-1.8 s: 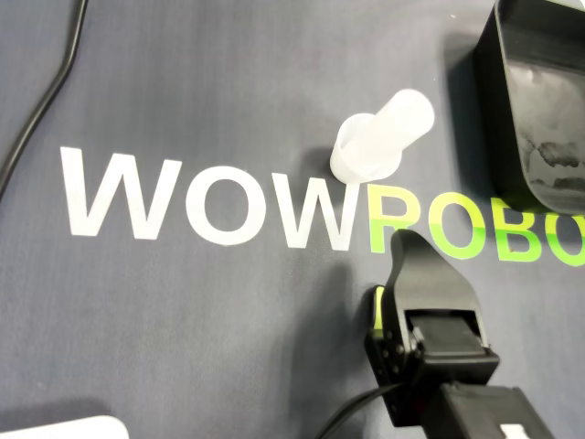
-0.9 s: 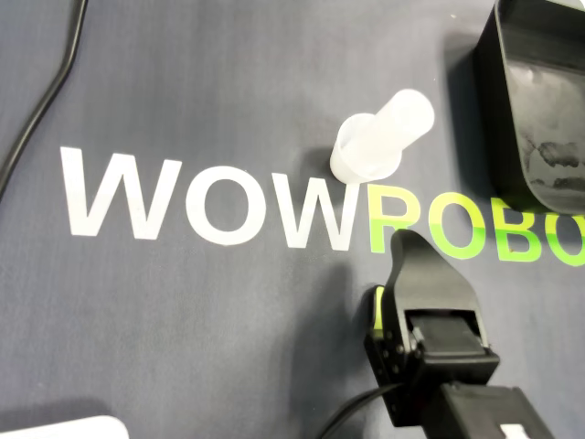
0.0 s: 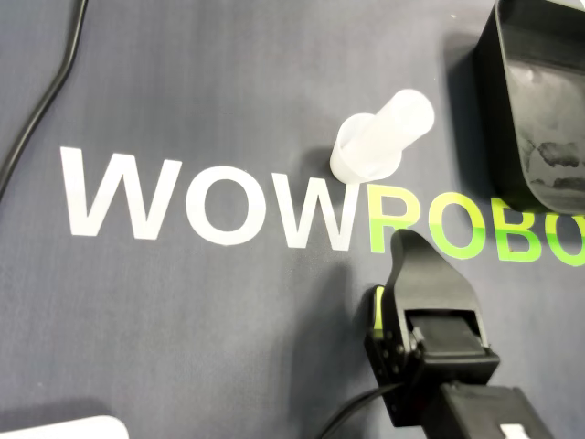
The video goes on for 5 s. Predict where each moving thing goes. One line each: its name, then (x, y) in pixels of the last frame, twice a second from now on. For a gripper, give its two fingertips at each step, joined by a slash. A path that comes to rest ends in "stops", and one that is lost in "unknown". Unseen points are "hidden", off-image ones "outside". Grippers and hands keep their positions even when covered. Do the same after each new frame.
black gripper with green pads: (401, 232)/(378, 286) (401, 232)/(378, 286) (401, 232)/(378, 286) (401, 232)/(378, 286) (401, 232)/(378, 286) (401, 232)/(378, 286) (401, 232)/(378, 286) (401, 232)/(378, 286) (400, 232)/(378, 286) (396, 230)/(375, 285) (412, 188)/(391, 247)

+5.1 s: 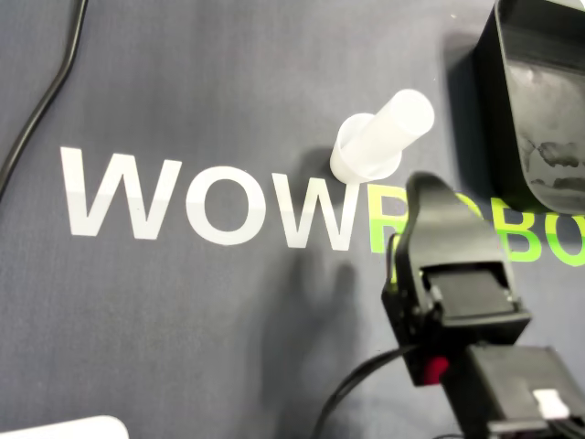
black gripper with green pads: (419, 175)/(397, 234) (435, 102)/(475, 143) (399, 80)/(471, 101) (377, 66)/(445, 83) (364, 67)/(429, 83) (356, 79)/(421, 92) (356, 86)/(418, 97) (349, 85)/(409, 97) (354, 87)/(406, 99) (360, 89)/(402, 101) (367, 90)/(398, 101)

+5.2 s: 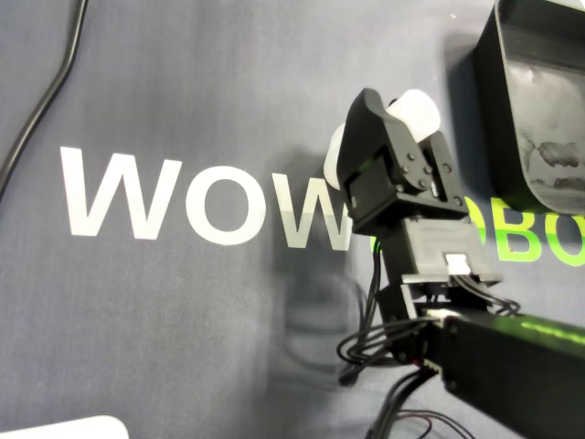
translucent white plastic tube: (389, 133) (406, 103) (483, 41) (562, 7) hidden hidden hidden hidden (501, 15) (439, 47) (410, 69)
black gripper with green pads: (369, 91)/(396, 101) (391, 52)/(418, 65) (423, 2)/(450, 20) outside outside outside outside outside outside (403, 7)/(449, 12) (373, 27)/(417, 39)

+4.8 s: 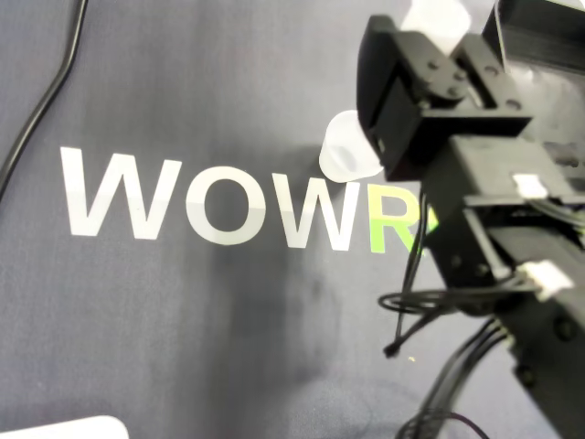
translucent white plastic tube: (417, 60) (399, 83) (381, 105) (371, 120) (373, 124) (376, 128) stops
black gripper with green pads: (380, 18)/(424, 31) (362, 40)/(406, 51) (344, 63)/(388, 72) (346, 63)/(395, 79) (377, 32)/(440, 67) (409, 0)/(484, 55) (407, 119)/(435, 172) (405, 238)/(385, 289) (411, 236)/(386, 289) (405, 234)/(381, 288) (399, 232)/(376, 287)

